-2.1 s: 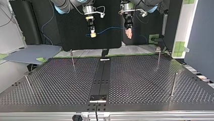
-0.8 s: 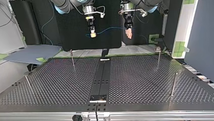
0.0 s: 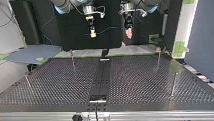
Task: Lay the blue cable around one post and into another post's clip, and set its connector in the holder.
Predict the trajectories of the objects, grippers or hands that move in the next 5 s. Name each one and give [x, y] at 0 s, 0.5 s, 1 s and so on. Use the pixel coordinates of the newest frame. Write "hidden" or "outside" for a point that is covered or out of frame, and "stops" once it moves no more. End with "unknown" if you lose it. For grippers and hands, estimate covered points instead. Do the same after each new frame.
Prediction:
blue cable: [118, 28] [118, 28] [119, 26] [120, 23] [120, 22] [117, 27] [116, 31] [115, 38] [117, 38] [120, 41] [125, 45]
robot's left gripper: [129, 33] [129, 33] [129, 33] [127, 30] [127, 27] [126, 28] [129, 31] [131, 38] [136, 43] [143, 47] [149, 51]
robot's right gripper: [93, 35] [93, 35] [96, 33] [96, 32] [96, 32] [92, 37] [90, 42] [90, 50] [91, 50] [94, 51] [95, 56]

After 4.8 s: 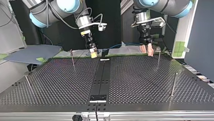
blue cable: [122, 44] [129, 47] [135, 52] [142, 56] [147, 62] [154, 67] [161, 70] [161, 72] [160, 74] [156, 78] [151, 83]
robot's left gripper: [146, 49] [152, 54] [160, 60] [169, 69] [179, 74] [188, 79] [204, 86] [193, 85] [190, 83] [184, 81] [181, 80]
robot's right gripper: [94, 54] [97, 59] [101, 61] [106, 64] [112, 67] [116, 70] [122, 71] [124, 75] [121, 77] [110, 79] [96, 75]

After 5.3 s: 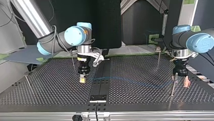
blue cable: [147, 85] [142, 83] [137, 80] [132, 77] [128, 73] [125, 69] [126, 65] [128, 66] [130, 66] stops
robot's left gripper: [180, 80] [179, 80] [178, 80] [177, 79] [176, 79] [175, 79] [175, 79] [174, 79] [174, 79] [173, 79] [172, 79]
robot's right gripper: [85, 78] [67, 82] [61, 76] [52, 65] [40, 57] [36, 47] [47, 40] [54, 36] [56, 42] [60, 44] [57, 44]

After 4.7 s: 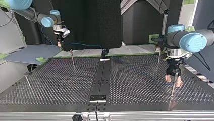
robot's left gripper: [173, 79] [172, 79] [171, 79] [172, 76] [175, 76] [177, 74] [175, 72] [177, 69] [181, 66] [191, 70] [197, 74]
robot's right gripper: [61, 44] [54, 44] [56, 44] [58, 44] [59, 45] [59, 45] [60, 45] [60, 45] [60, 45] [61, 46] [62, 46]

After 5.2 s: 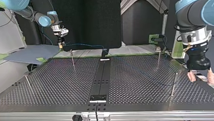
robot's left gripper: [200, 76] [195, 73] [189, 69] [189, 70] [189, 70] [188, 70] stops

